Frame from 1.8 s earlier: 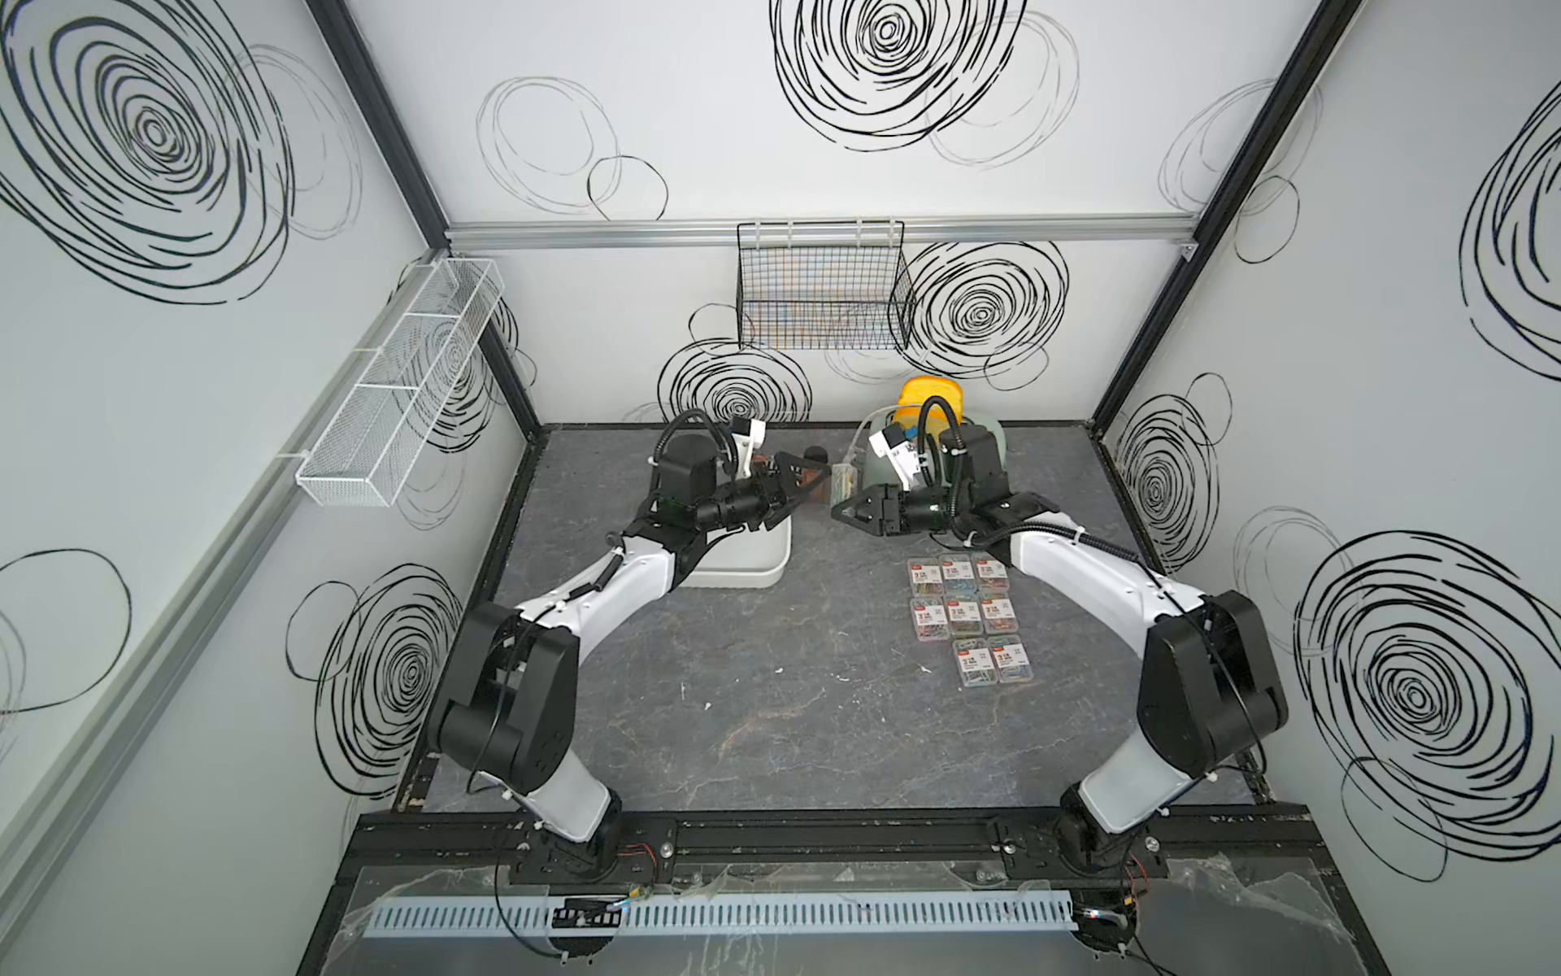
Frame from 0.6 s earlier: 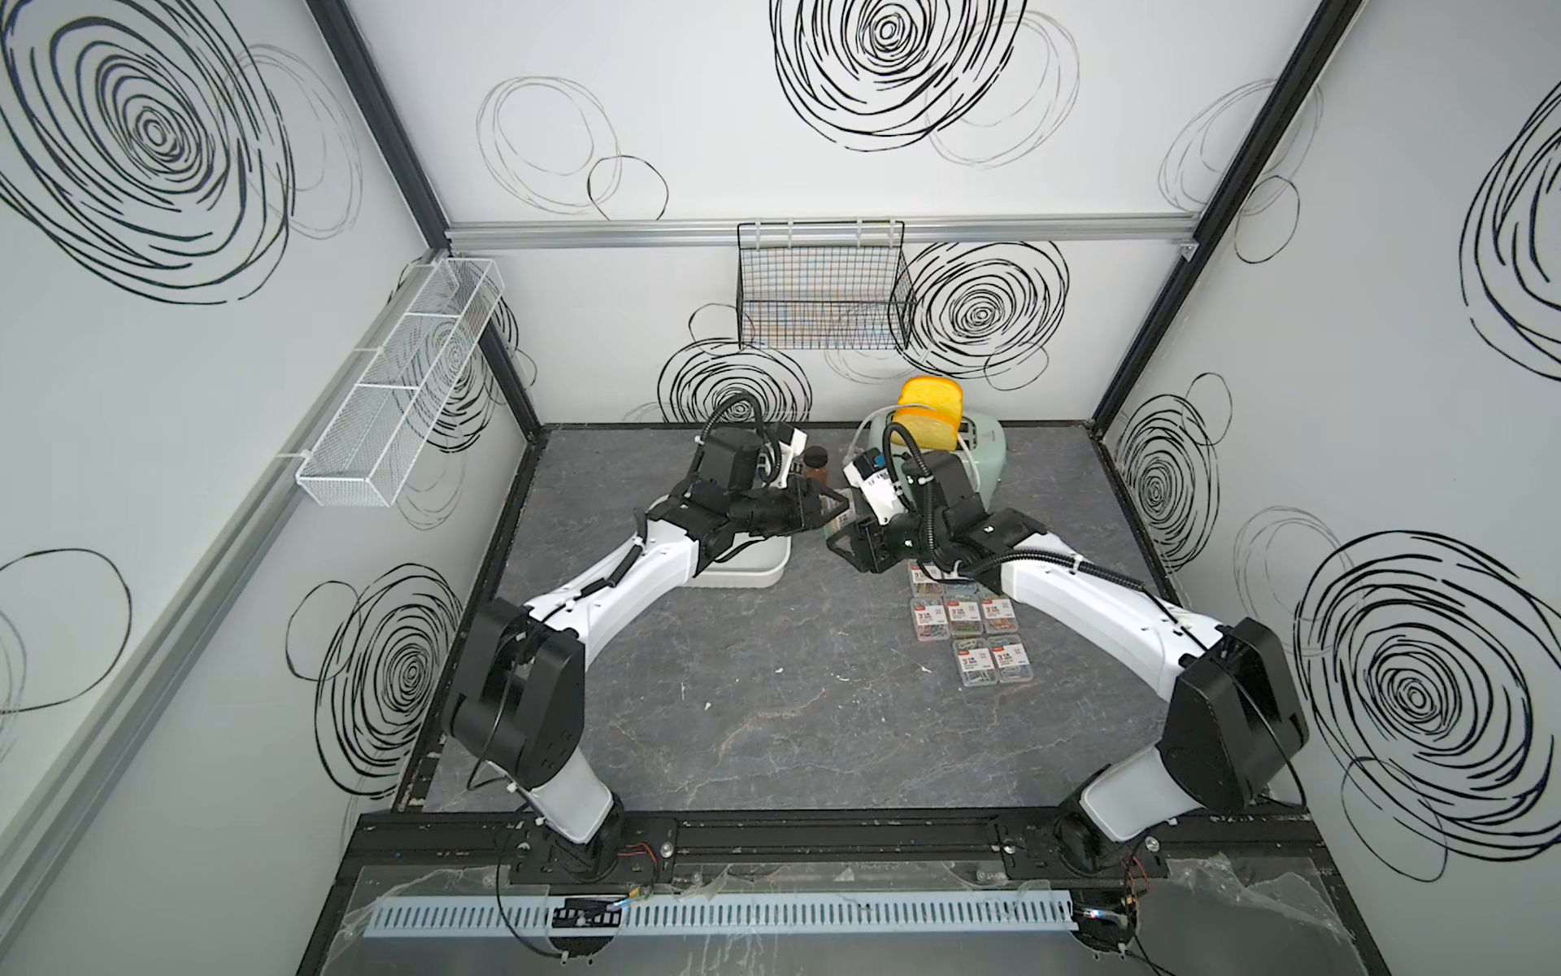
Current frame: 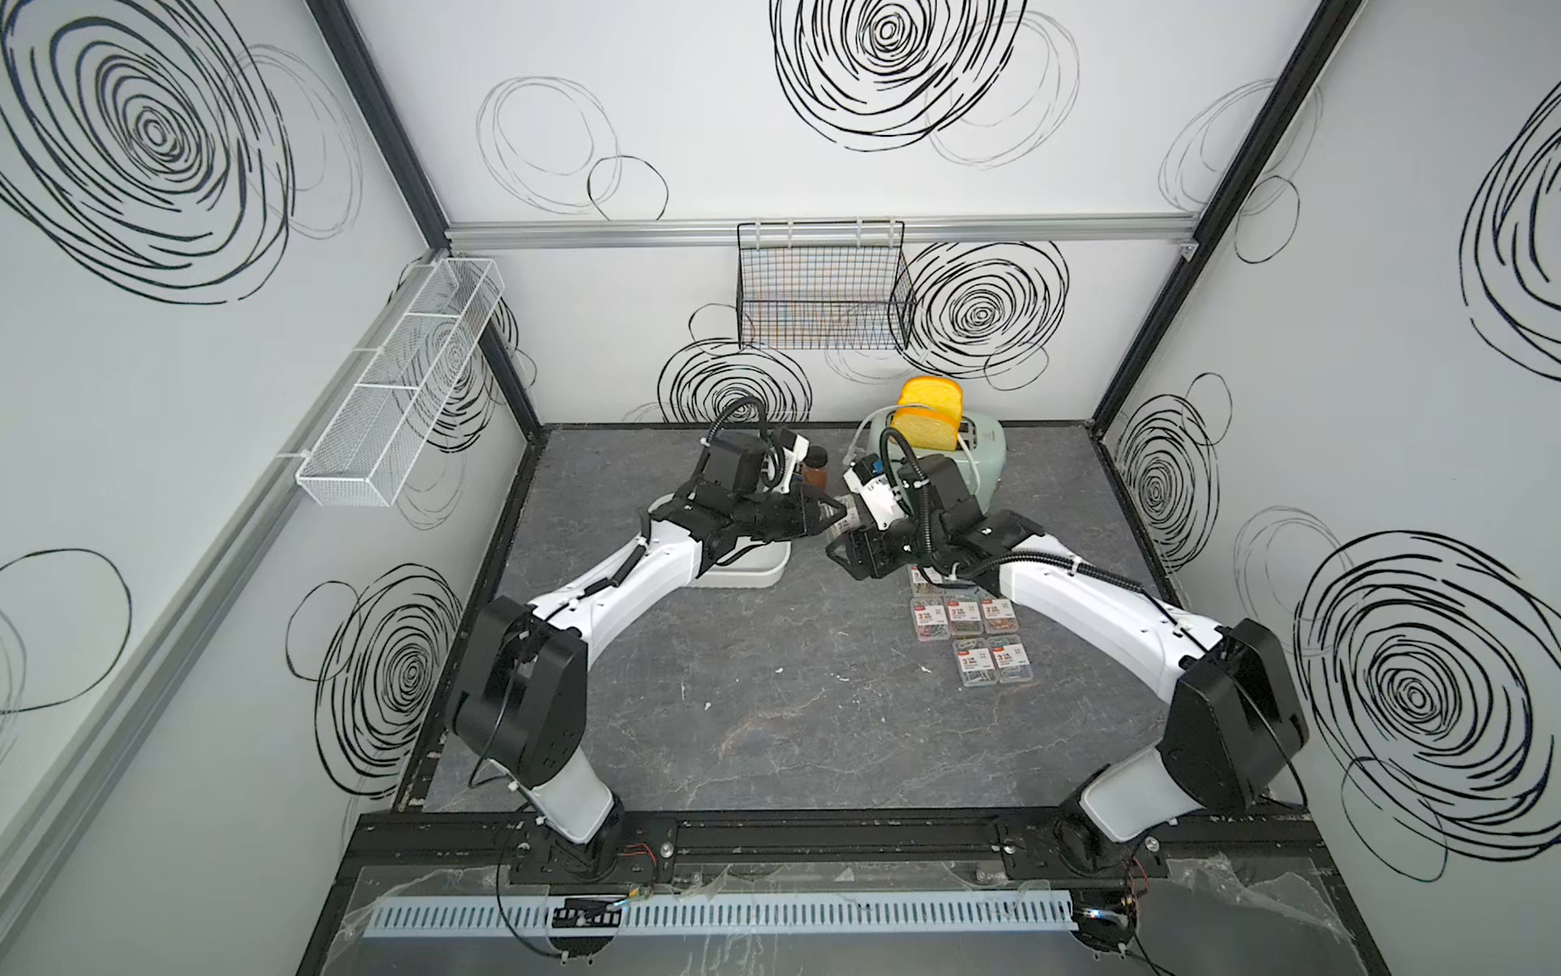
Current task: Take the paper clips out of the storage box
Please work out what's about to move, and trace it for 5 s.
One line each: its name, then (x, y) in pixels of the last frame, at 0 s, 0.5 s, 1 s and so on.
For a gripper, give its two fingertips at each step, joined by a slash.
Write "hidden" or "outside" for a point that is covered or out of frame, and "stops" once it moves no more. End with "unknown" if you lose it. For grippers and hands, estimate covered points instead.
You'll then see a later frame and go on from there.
small clear paper clip box: (842, 520) (850, 532) (855, 534) (856, 536) (863, 546) (884, 576) (910, 611) (921, 633) (933, 655) stops
left gripper: (846, 508)/(839, 522) (859, 522)/(847, 538) (863, 527)/(851, 542) (863, 527)/(851, 544) (868, 524)/(852, 543) (855, 517)/(840, 537) (833, 512)/(818, 532) (830, 517)/(814, 538) stops
right gripper: (827, 551)/(844, 534) (837, 551)/(854, 530) (845, 549)/(860, 529) (846, 551)/(861, 531) (852, 561)/(869, 541) (876, 588)/(892, 568) (902, 622)/(915, 601) (913, 644)/(922, 622) (924, 667)/(929, 643) stops

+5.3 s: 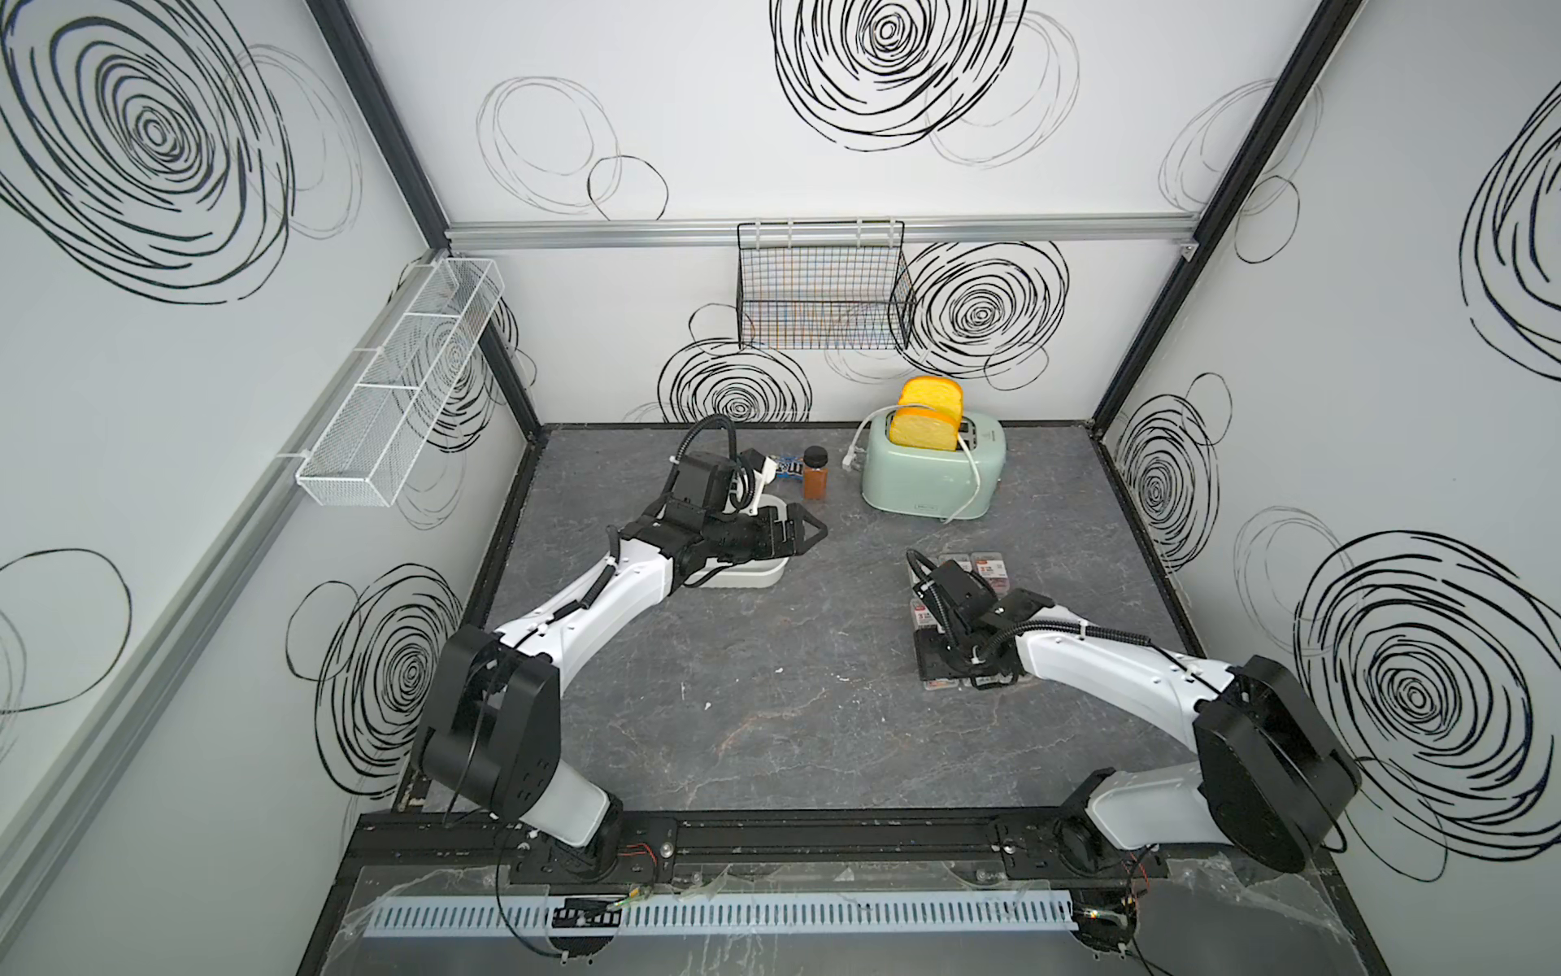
left gripper: (827, 527)/(810, 544) (821, 523)/(804, 542) (812, 521)/(796, 542) (798, 517)/(784, 540) (764, 505)/(754, 531) (730, 496)/(725, 527) (688, 508)/(692, 542) (649, 519)/(659, 554) (645, 533)/(658, 573) (663, 549)/(672, 595) (666, 549)/(676, 595)
right gripper: (922, 673)/(922, 639) (898, 663)/(896, 629) (887, 666)/(884, 631) (889, 656)/(888, 621) (933, 579)/(938, 552) (980, 526)/(990, 503) (1007, 566)/(1022, 534) (1010, 592)/(1026, 554) stops

